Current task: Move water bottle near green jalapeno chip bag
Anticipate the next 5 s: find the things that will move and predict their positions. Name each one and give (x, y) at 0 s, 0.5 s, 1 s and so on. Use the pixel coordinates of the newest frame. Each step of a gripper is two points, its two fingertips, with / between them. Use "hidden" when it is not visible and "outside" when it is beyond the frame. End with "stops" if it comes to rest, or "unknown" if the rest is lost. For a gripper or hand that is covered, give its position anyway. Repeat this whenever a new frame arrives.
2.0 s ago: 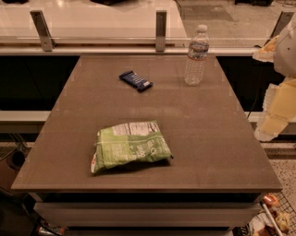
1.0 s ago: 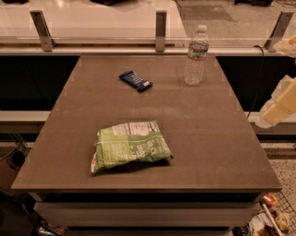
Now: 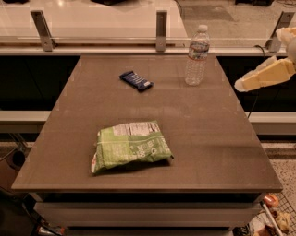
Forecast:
robot gripper with yellow fingers: (237, 86)/(278, 32) (229, 80)/(268, 36) (221, 74)/(258, 41) (217, 72)/(254, 39) (211, 65)/(249, 35) (205, 62)/(242, 34) (198, 59)/(234, 35) (192, 60)/(226, 38) (186, 61)/(217, 41) (183, 59)/(211, 42) (183, 54)/(196, 43)

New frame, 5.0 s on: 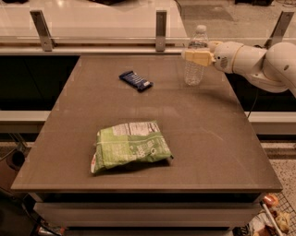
clear plastic water bottle: (196, 57) (195, 57) (195, 56) (197, 54) (199, 52) (206, 53) (214, 55) (216, 66) (219, 75) (219, 84) (212, 97)
robot gripper with yellow fingers: (183, 54)/(196, 43) (183, 53)/(192, 44) (185, 51)/(192, 43) (186, 49)/(194, 41) (188, 47)/(195, 39) (195, 49)/(203, 40) (202, 50)/(211, 41) (204, 61)/(213, 51) (206, 71)/(216, 58) (205, 81)/(215, 66) (198, 93)/(209, 78)

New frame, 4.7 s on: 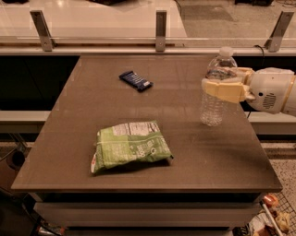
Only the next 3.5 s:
clear plastic water bottle: (218, 88) (209, 101) (205, 110) (202, 116) stops
robot gripper with yellow fingers: (203, 84)/(214, 70) (195, 97)/(207, 82) (190, 107)/(203, 91) (188, 112)/(202, 96) stops

